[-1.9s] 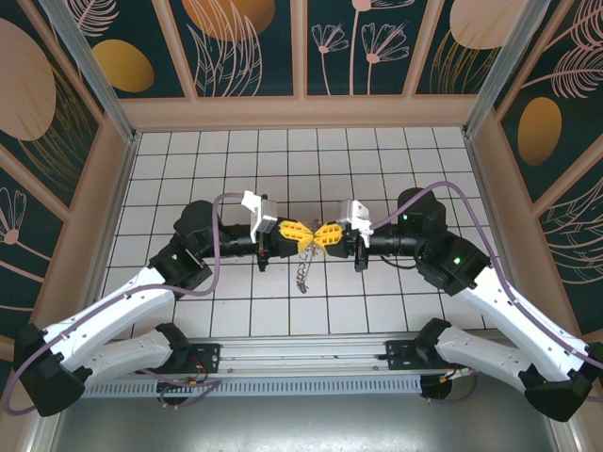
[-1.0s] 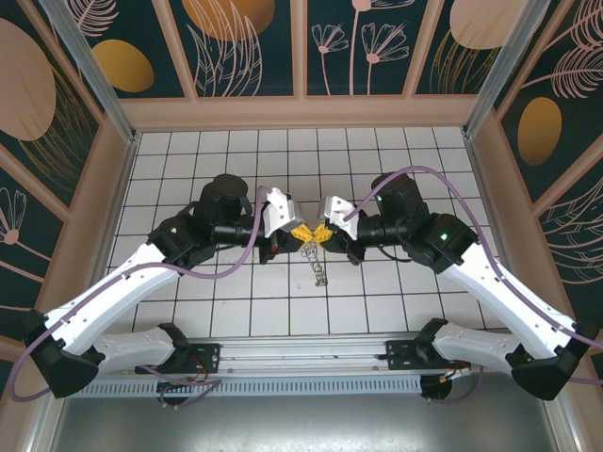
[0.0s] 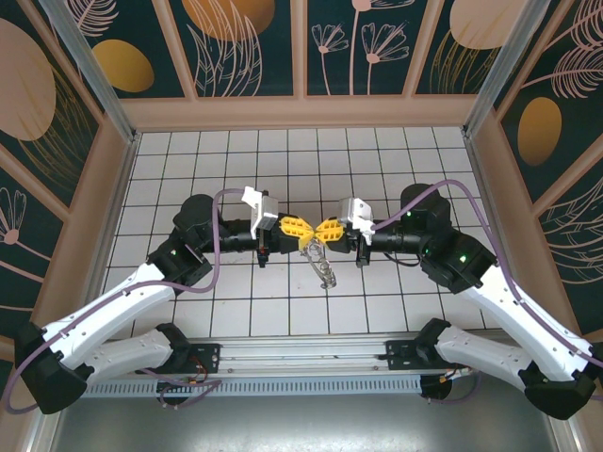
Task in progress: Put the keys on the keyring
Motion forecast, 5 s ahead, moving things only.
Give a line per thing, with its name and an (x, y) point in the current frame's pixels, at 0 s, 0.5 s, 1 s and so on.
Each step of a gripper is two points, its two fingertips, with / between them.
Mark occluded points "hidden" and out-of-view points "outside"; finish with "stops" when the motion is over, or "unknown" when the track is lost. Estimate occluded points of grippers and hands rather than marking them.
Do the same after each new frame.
robot's right gripper: (315, 235)/(315, 235) (317, 230)/(317, 230) (318, 234)/(318, 234) (316, 237)/(317, 232) (314, 236)/(314, 235) (313, 236)/(313, 236) (316, 234)/(316, 234) (320, 234)/(320, 234) (321, 234)/(324, 225) (324, 234)/(327, 224) (320, 240)/(323, 228)

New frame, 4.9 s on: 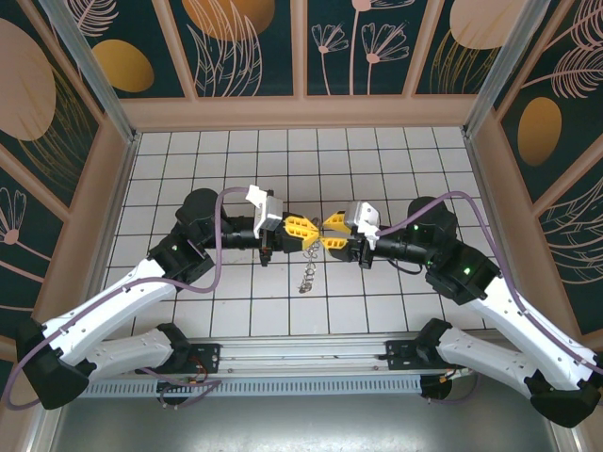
metal disc with keyrings: (310, 255) (311, 253) (308, 257) (315, 254) (316, 250) (316, 245) (317, 234) (308, 208) (297, 198) (310, 228) (313, 234)
key with yellow tag: (323, 238) (323, 239) (323, 237) (324, 238) (325, 233) (326, 226) (326, 212) (315, 188) (306, 194) (321, 245) (323, 255)
robot's left gripper: (318, 233)/(318, 233) (317, 228)/(317, 228) (318, 229)/(318, 229) (317, 230)/(317, 230) (317, 230)/(317, 230) (317, 228)/(317, 228) (309, 219)/(316, 235) (286, 219)/(302, 233) (272, 217)/(292, 231) (284, 218)/(307, 234) (282, 208)/(309, 224)
robot's right gripper: (321, 239)/(324, 226) (319, 236)/(319, 236) (312, 239)/(312, 239) (314, 237)/(314, 237) (321, 235)/(321, 235) (325, 229)/(325, 229) (330, 213)/(330, 213) (311, 189)/(311, 189) (302, 195)/(302, 195) (324, 248)/(326, 247) (330, 241)/(348, 232)

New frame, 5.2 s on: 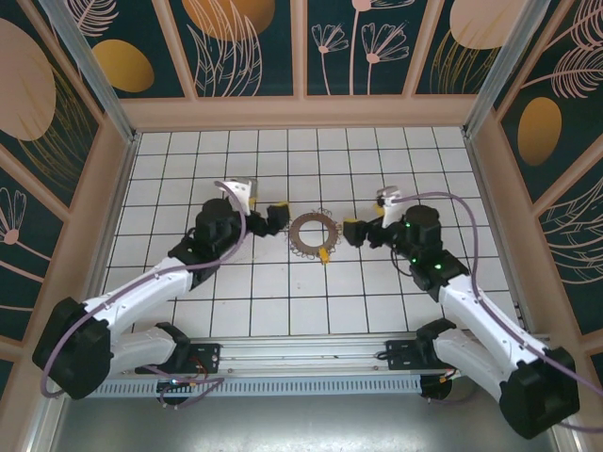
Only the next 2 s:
robot's left gripper: (258, 196)/(287, 204) (199, 203)/(233, 199) (158, 206)/(193, 195) (149, 212)/(182, 200) (153, 210)/(187, 201)
robot's right gripper: (345, 220)/(372, 208) (410, 212)/(442, 215) (408, 210)/(438, 213) (406, 202)/(437, 205) (407, 202)/(438, 206)

